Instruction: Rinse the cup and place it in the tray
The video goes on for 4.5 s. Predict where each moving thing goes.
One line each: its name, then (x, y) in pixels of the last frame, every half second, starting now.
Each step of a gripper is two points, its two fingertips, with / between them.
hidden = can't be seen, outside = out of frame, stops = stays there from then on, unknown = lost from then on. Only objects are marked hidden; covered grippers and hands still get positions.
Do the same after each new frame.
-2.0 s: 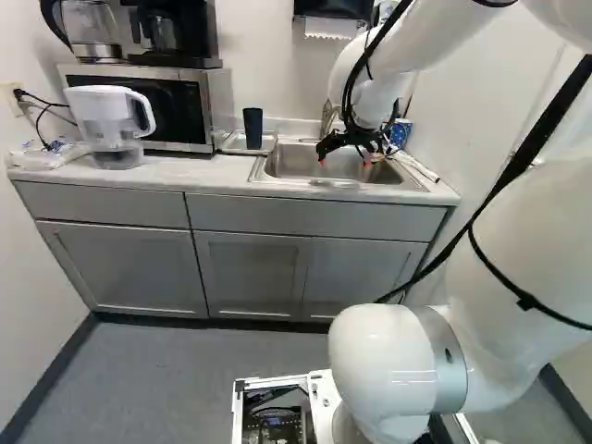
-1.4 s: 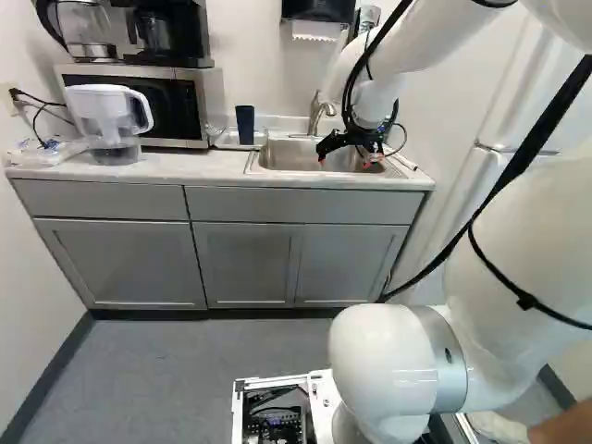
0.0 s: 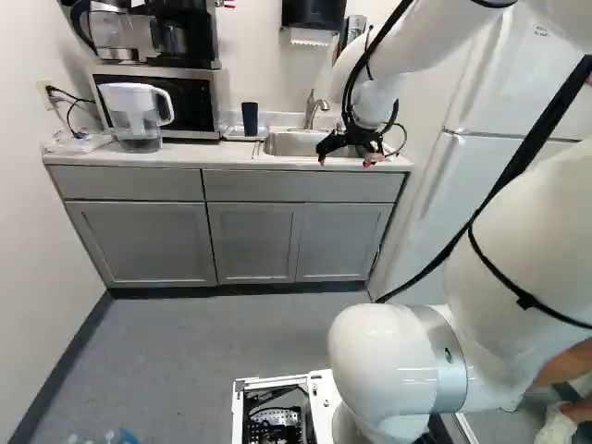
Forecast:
black two-finger gripper: (322, 166)/(364, 167) (322, 166)/(364, 167) (321, 167)/(364, 169) (318, 171)/(362, 173) (315, 176)/(358, 179) (312, 182)/(355, 184) (309, 188)/(352, 191) (306, 195)/(349, 199) (304, 200)/(347, 203) (303, 202)/(346, 206)

